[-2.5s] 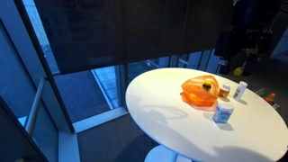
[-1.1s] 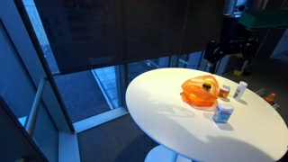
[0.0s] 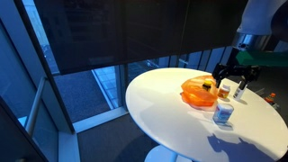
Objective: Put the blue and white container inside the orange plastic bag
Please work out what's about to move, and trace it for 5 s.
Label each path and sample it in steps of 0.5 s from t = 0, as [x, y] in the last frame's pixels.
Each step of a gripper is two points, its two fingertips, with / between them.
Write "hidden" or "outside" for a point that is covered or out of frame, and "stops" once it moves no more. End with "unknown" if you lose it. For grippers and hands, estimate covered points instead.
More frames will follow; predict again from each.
blue and white container: [223, 113] [223, 113] [223, 113] [223, 113] [223, 113] [223, 113] [223, 113] [224, 112] [223, 105] [221, 93] [219, 80]
gripper: [240, 89]/[218, 87] [241, 89]/[219, 87] [242, 94]/[219, 92] [243, 101]/[221, 99] [236, 105]/[216, 103] [234, 106]/[215, 105] [235, 108]/[216, 107] [232, 111]/[219, 110] [229, 103]/[217, 102] [227, 89]/[215, 88] [226, 79]/[214, 78]

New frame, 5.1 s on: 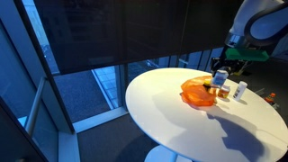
blue and white container: [219, 79] [217, 80] [213, 85] [206, 86] [202, 89] [200, 92] [199, 94] [197, 96] stops
gripper: [226, 78]/[214, 76] [224, 78]/[212, 77] [219, 83]/[208, 82] [211, 84]/[200, 84] [207, 88]/[196, 88] [204, 91]/[193, 90] [204, 94]/[193, 94] [206, 91]/[190, 90] [208, 84]/[192, 84] [224, 77]/[206, 78] [238, 68]/[220, 71]

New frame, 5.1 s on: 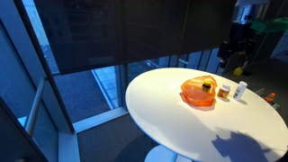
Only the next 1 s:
gripper: [240, 65]/[223, 68] [260, 53]/[244, 54] [268, 49]/[250, 51]

